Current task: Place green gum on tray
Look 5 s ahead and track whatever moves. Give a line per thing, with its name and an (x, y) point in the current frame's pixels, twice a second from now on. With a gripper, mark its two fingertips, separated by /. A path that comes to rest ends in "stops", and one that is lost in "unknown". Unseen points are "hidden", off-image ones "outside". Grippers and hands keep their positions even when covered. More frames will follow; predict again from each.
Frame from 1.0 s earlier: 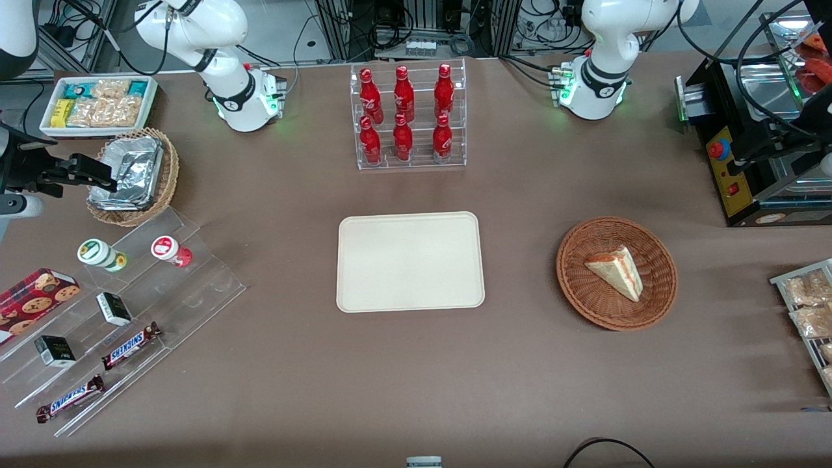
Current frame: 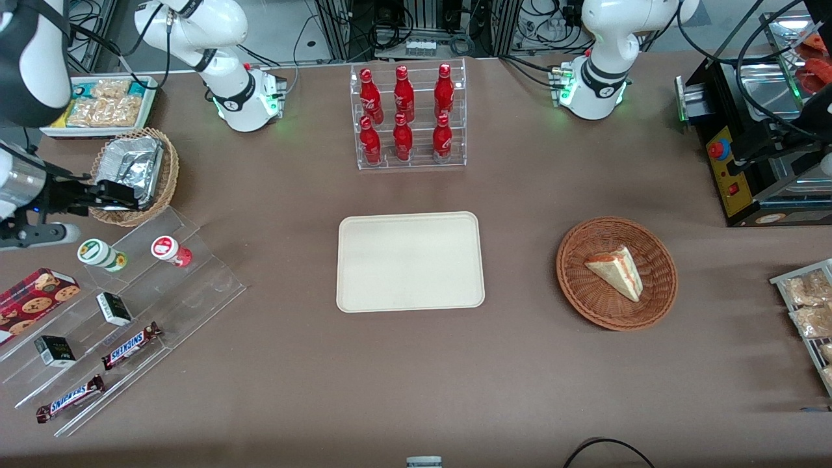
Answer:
green-lidded gum bottle: (101, 255) (101, 255) (101, 255) (101, 255) (101, 255) (101, 255) (101, 255) (103, 255) (141, 256) (228, 259) hidden
gripper: (90, 213)/(136, 206) (88, 234)/(128, 214) (61, 246)/(98, 221) (66, 251)/(102, 226) (71, 257)/(106, 231) (76, 262)/(111, 236) (88, 261)/(109, 244) (80, 261)/(102, 244) (123, 261)/(146, 244) (217, 255)/(240, 243) (299, 260)/(323, 255)

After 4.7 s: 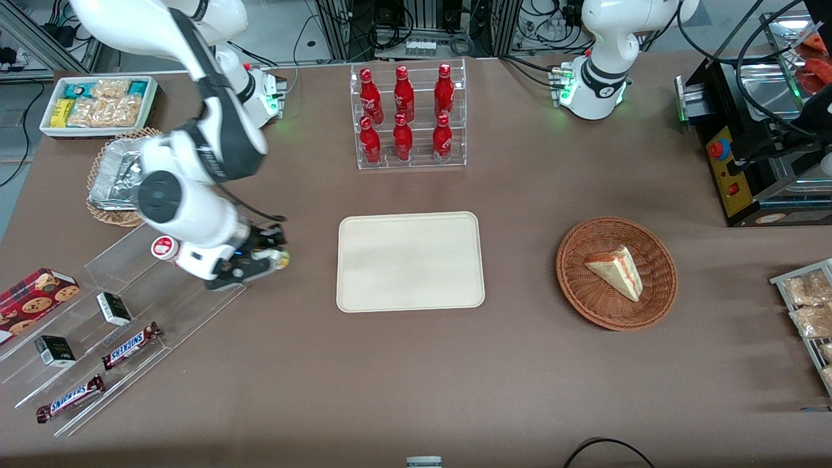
green-lidded gum bottle: (270, 260) hidden hidden hidden hidden hidden hidden hidden (403, 263) stops
gripper: (256, 256)/(279, 248) (334, 262)/(357, 259) (379, 256)/(401, 256) (394, 256)/(416, 256) (392, 259)/(415, 259) (386, 259)/(421, 259) (385, 261)/(420, 261) (364, 248)/(402, 245) (318, 253)/(359, 246) (263, 259)/(305, 254) (177, 252)/(219, 252)

